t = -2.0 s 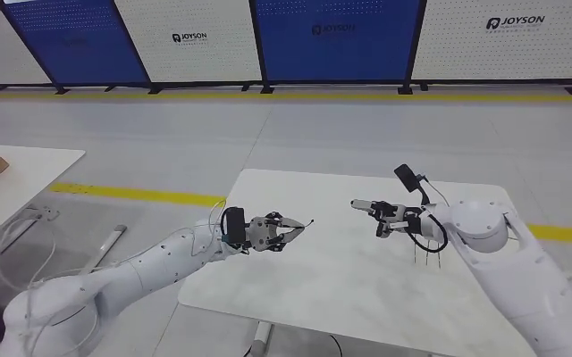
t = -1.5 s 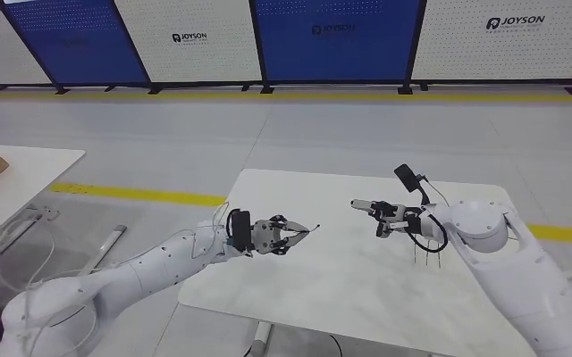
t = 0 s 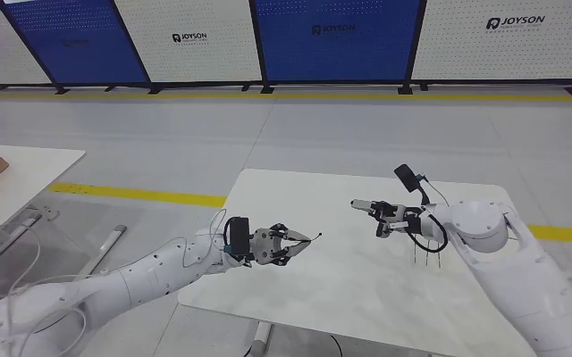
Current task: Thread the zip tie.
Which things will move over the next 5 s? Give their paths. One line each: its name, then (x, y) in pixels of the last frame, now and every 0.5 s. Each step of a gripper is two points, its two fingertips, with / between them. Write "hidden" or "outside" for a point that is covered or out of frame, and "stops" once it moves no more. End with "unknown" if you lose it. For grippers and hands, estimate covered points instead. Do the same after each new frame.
black zip tie: (303, 240) (312, 250) (319, 253) (329, 251) (331, 248) (330, 251) (333, 254) (337, 251) (341, 250) stops
robot's left gripper: (312, 241)/(312, 242) (320, 253)/(320, 254) (322, 256)/(322, 257) (335, 247)/(335, 248) (337, 249)/(337, 250) (334, 250)/(334, 250) (338, 256)/(339, 256) (342, 250)/(342, 251) (346, 252)/(346, 253) stops
robot's right gripper: (352, 202)/(376, 228) (347, 217)/(375, 222) (341, 228)/(373, 218) (345, 247)/(372, 214) (347, 247)/(373, 212) (352, 253)/(377, 215) (354, 246)/(380, 208) (349, 254)/(370, 213) (347, 253)/(368, 212) (348, 243)/(358, 222) (348, 240)/(354, 228)

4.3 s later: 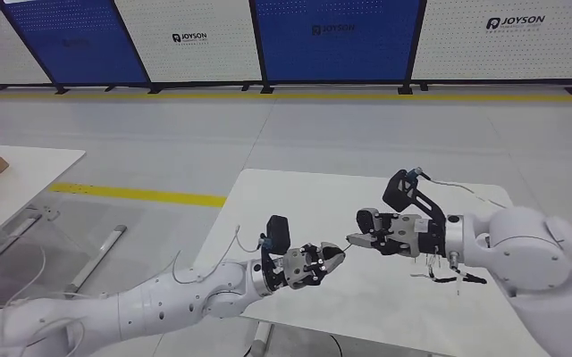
black zip tie: (343, 251) (344, 250) (347, 250) (352, 247) (364, 228) (361, 224) (357, 220) (358, 217) (358, 214) stops
robot's left gripper: (347, 254)/(347, 255) (347, 254)/(347, 254) (348, 254)/(349, 255) (348, 251)/(349, 252) (324, 217)/(347, 276) (342, 236)/(362, 266) (340, 226)/(356, 239) (338, 225)/(352, 229) (342, 220)/(351, 214) (346, 225)/(351, 211) (351, 227)/(354, 211)
robot's right gripper: (347, 242)/(358, 220) (348, 241)/(355, 226) (351, 235)/(351, 234) (354, 233)/(354, 233) (363, 220)/(363, 220) (361, 216)/(361, 216) (363, 209)/(364, 209) (368, 210)/(368, 210) (367, 206)/(367, 206) (369, 202)/(369, 202) (370, 202)/(370, 202)

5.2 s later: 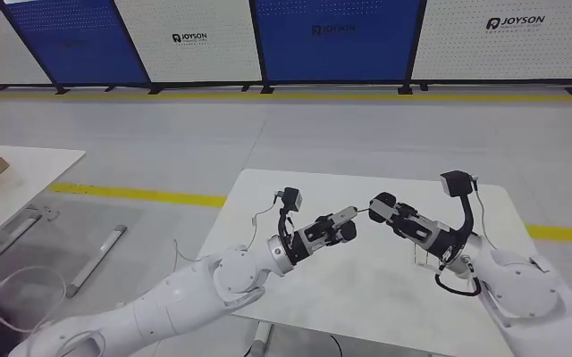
black zip tie: (357, 211) (354, 211) (353, 211) (352, 212) (352, 212) (352, 213) (352, 213) (343, 222) (334, 230) stops
robot's left gripper: (352, 225)/(355, 210) (359, 214)/(359, 213) (354, 219)/(354, 209) (358, 212)/(358, 211) (358, 212)/(358, 212) (357, 216)/(357, 207) (357, 211)/(357, 211) (358, 215)/(358, 215) (345, 228)/(345, 228) (343, 243)/(344, 242) (341, 247)/(342, 247)
robot's right gripper: (369, 202)/(369, 202) (368, 202)/(368, 202) (363, 203)/(363, 202) (365, 202)/(365, 202) (364, 204)/(364, 204) (364, 204)/(364, 204) (365, 204)/(365, 204) (366, 205)/(366, 205) (399, 215)/(398, 221) stops

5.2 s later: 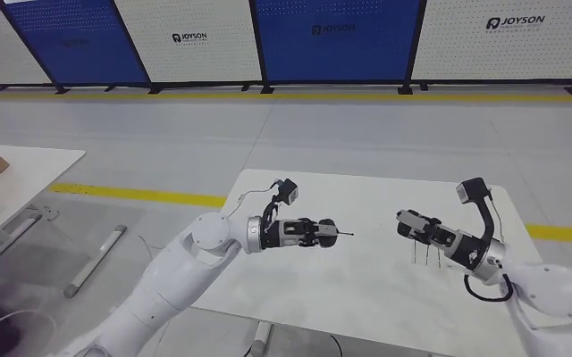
robot's left gripper: (341, 232)/(341, 232) (340, 226)/(340, 226) (340, 226)/(340, 226) (340, 226)/(340, 226) (326, 205)/(326, 204) (327, 210)/(327, 210) (332, 231)/(332, 231) (337, 234)/(337, 234) (337, 242)/(338, 242) stops
robot's right gripper: (399, 215)/(398, 221) (402, 223)/(407, 221) (421, 228)/(446, 221) (420, 227)/(443, 221) (420, 227)/(443, 221) (420, 227)/(443, 221) (420, 227)/(443, 221) (420, 227)/(443, 221) (420, 227)/(443, 221) (427, 232)/(458, 213) (440, 233)/(481, 216)

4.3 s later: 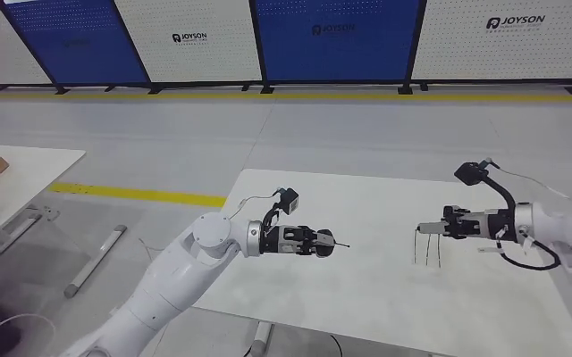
robot's right gripper: (418, 230)/(443, 220) (440, 234)/(481, 216) (429, 218)/(469, 221) (417, 216)/(464, 230) (414, 215)/(458, 231) (411, 235)/(452, 252) (411, 231)/(456, 242) (413, 237)/(460, 243) (409, 236)/(451, 242) (413, 238)/(448, 249) (415, 243)/(440, 250)

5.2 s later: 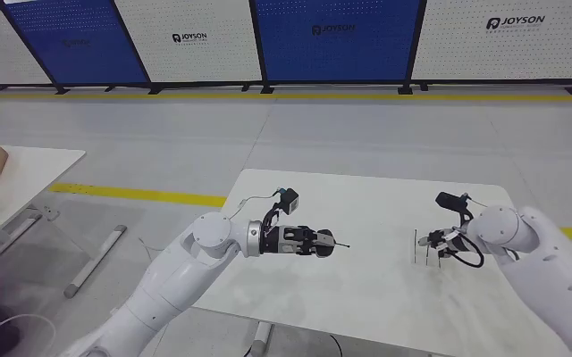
black zip tie: (428, 249) (428, 249) (428, 249) (428, 249) (430, 246) (431, 243) (442, 236) (451, 227) (452, 215) (450, 206) (441, 207)
brown cardboard box: (1, 159) (4, 153) (6, 151) (9, 150) (7, 149) stops
robot's right gripper: (416, 242)/(438, 249) (417, 245)/(434, 251) (417, 247)/(431, 252) (416, 248)/(429, 252) (422, 249)/(422, 249) (425, 246)/(426, 247) (447, 227)/(447, 227) (446, 222)/(446, 222) (446, 202)/(447, 202) stops

